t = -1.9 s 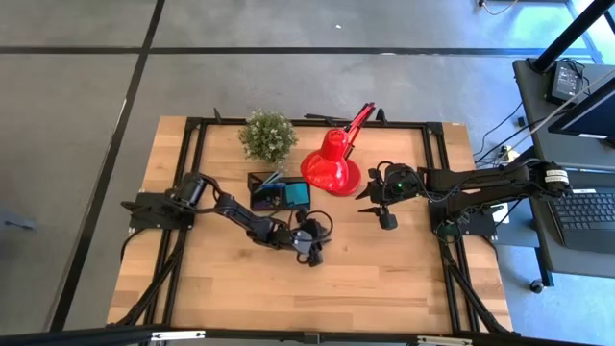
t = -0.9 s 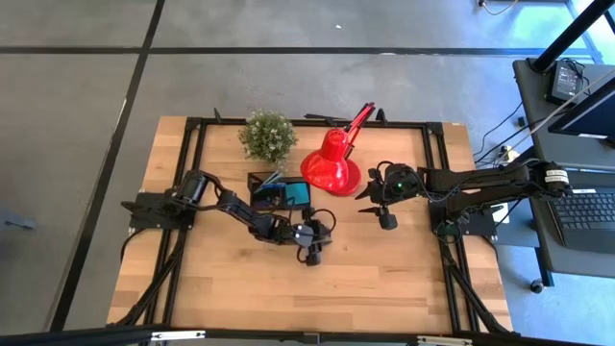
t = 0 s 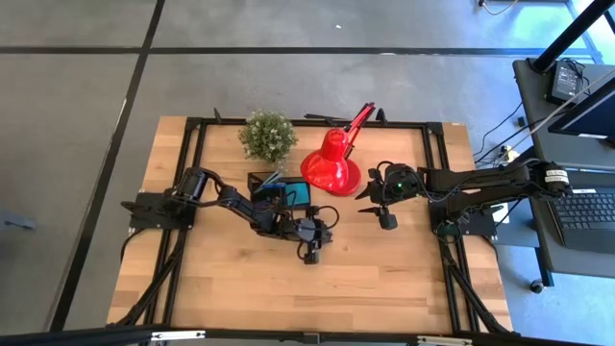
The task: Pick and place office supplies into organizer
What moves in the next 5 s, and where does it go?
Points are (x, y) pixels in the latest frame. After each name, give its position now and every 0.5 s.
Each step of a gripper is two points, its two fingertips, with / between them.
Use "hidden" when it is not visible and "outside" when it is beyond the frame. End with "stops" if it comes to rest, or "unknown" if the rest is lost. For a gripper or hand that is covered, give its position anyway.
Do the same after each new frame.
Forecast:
robot's left gripper: (329, 235)/(329, 240) (331, 236)/(331, 240) (326, 235)/(326, 239) (287, 218)/(289, 221) (274, 200)/(276, 203) (274, 195)/(276, 197) (273, 198)/(275, 200) (273, 198)/(277, 202) (285, 203)/(289, 208) (301, 215)/(302, 222) (327, 215)/(323, 221)

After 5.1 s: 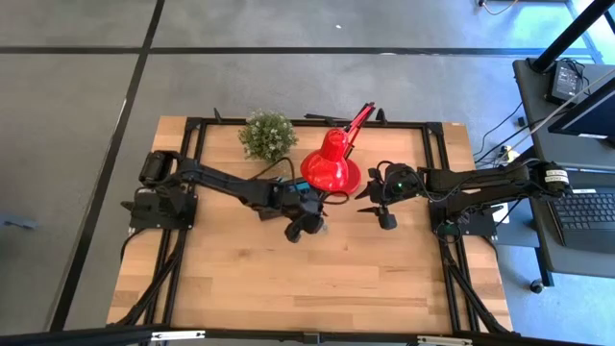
robot's left gripper: (327, 215)/(323, 221) (330, 223)/(326, 228) (335, 220)/(331, 226) (337, 222)/(333, 228) (331, 221)/(329, 227) (320, 232)/(318, 237) (310, 242)/(309, 245) (302, 247)/(301, 250) (288, 250)/(287, 252) (274, 246)/(274, 247) (261, 242)/(261, 242)

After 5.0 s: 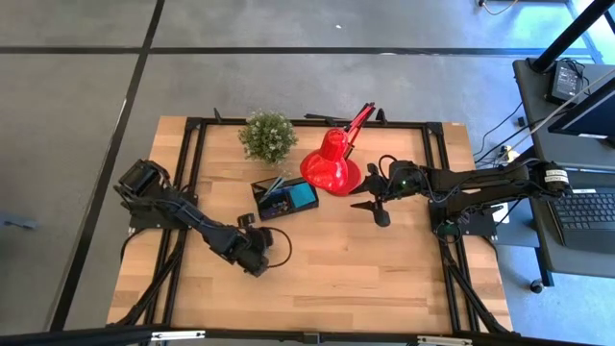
robot's left gripper: (261, 242)/(261, 242) (257, 239)/(257, 239) (271, 237)/(275, 243) (264, 248)/(271, 251) (262, 249)/(269, 250) (263, 249)/(271, 250) (263, 249)/(270, 250) (264, 249)/(268, 250) (271, 248)/(274, 250) (280, 215)/(283, 217) (275, 210)/(278, 212)

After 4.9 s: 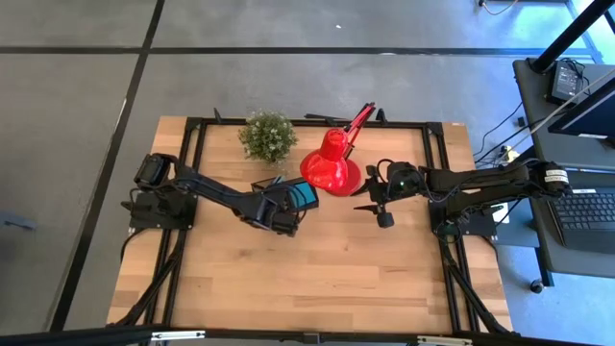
robot's left gripper: (275, 209)/(278, 211) (274, 209)/(279, 212) (277, 205)/(281, 208) (258, 187)/(261, 191) (258, 185)/(259, 187) (250, 178)/(251, 181) (242, 177)/(242, 179) stops
robot's right gripper: (354, 209)/(351, 197) (354, 209)/(351, 197) (354, 209)/(351, 197) (354, 209)/(352, 197) (365, 203)/(363, 190) (376, 200)/(374, 188) (385, 195)/(384, 182) (388, 197)/(387, 184) (386, 192)/(386, 180) (391, 164)/(397, 156) (391, 164)/(397, 156)

